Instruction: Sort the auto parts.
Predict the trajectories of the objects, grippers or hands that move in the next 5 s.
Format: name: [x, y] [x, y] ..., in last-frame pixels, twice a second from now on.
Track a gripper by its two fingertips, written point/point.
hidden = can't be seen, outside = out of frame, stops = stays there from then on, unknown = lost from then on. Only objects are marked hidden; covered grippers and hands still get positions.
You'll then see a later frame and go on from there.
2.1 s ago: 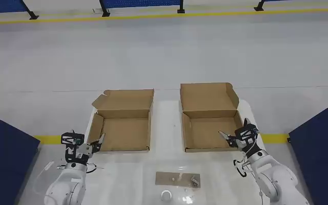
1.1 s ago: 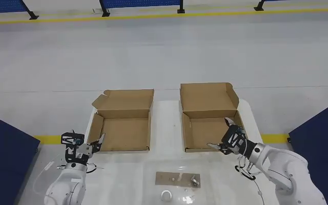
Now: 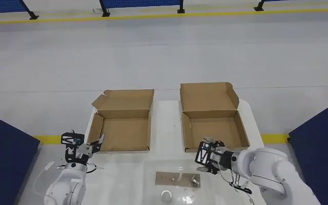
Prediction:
right gripper: [197, 169]/[204, 138] [190, 181]/[196, 149] [188, 190]/[190, 158] [189, 195]/[190, 162] [187, 196]/[190, 165] [188, 198]/[192, 167] [187, 197]/[192, 169] [191, 193]/[195, 173] [193, 189]/[196, 177] [192, 187]/[195, 178] [192, 186]/[194, 180]

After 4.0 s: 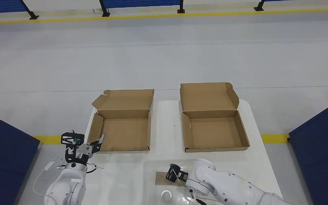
metal bracket with pin: hidden hidden hidden hidden hidden hidden hidden [183, 179] [182, 177] [182, 175] [189, 169]
right gripper: [193, 189]/[196, 177] [192, 187]/[195, 178] [192, 186]/[194, 180] [192, 185]/[194, 180] [192, 185]/[194, 180] [191, 184]/[193, 180] [188, 183]/[190, 178] [183, 181]/[186, 177] [181, 180]/[183, 176] [184, 181]/[183, 175] [191, 177]/[190, 170]

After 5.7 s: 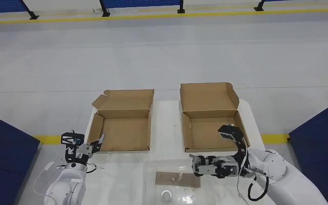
metal bracket with pin: [195, 162] [209, 157] [223, 153] [239, 146] [239, 141] [229, 141] [215, 148] [222, 150] [244, 147] [250, 141] [246, 133]
right gripper: [197, 169]/[196, 162] [213, 164]/[209, 160] [230, 159]/[222, 158] [248, 152]/[238, 153] [247, 146]/[238, 147] [237, 148]/[227, 148] [222, 156]/[214, 155] [229, 157]/[220, 157] [252, 154]/[242, 154] [258, 147]/[248, 148] [253, 138]/[244, 139]

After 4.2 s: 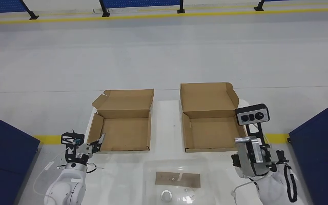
metal bracket with pin: [253, 147] [248, 138] [244, 129] [241, 126] [217, 125] [210, 127] [210, 112] [209, 108] hidden hidden hidden
right gripper: [261, 153]/[251, 153] [256, 144]/[247, 144] [251, 135]/[242, 135] [249, 131]/[239, 131] [221, 133]/[216, 130] [211, 134]/[211, 129] [207, 118]/[209, 113] [206, 114]/[209, 109] [211, 118]/[214, 113] [218, 123]/[220, 119] [225, 129]/[227, 125]

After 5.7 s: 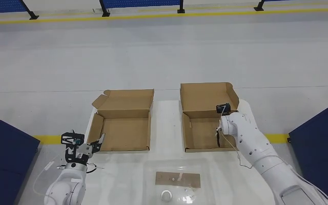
right gripper: [230, 132]/[232, 128] [230, 133]/[233, 129] [228, 134]/[236, 128] [219, 131]/[240, 124] [208, 129]/[234, 121] [197, 129]/[221, 116] [191, 144]/[204, 118] [183, 156]/[187, 128] [185, 170]/[182, 141] [187, 183]/[176, 154] [190, 188]/[175, 160]

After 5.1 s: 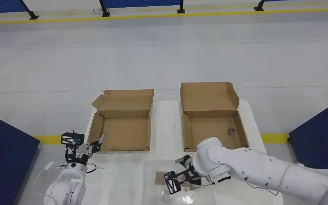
small metal nut: [186, 190] [186, 190] [186, 190] hidden hidden hidden hidden hidden hidden hidden [188, 176]
right gripper: [190, 189]/[175, 161] [189, 192]/[176, 164] [189, 194]/[177, 167] [189, 196]/[176, 169] [187, 196]/[178, 175] [186, 193]/[182, 182] [186, 192]/[185, 188] [186, 191]/[185, 188] [185, 189]/[184, 186] [187, 184]/[186, 181] [188, 179]/[187, 176]

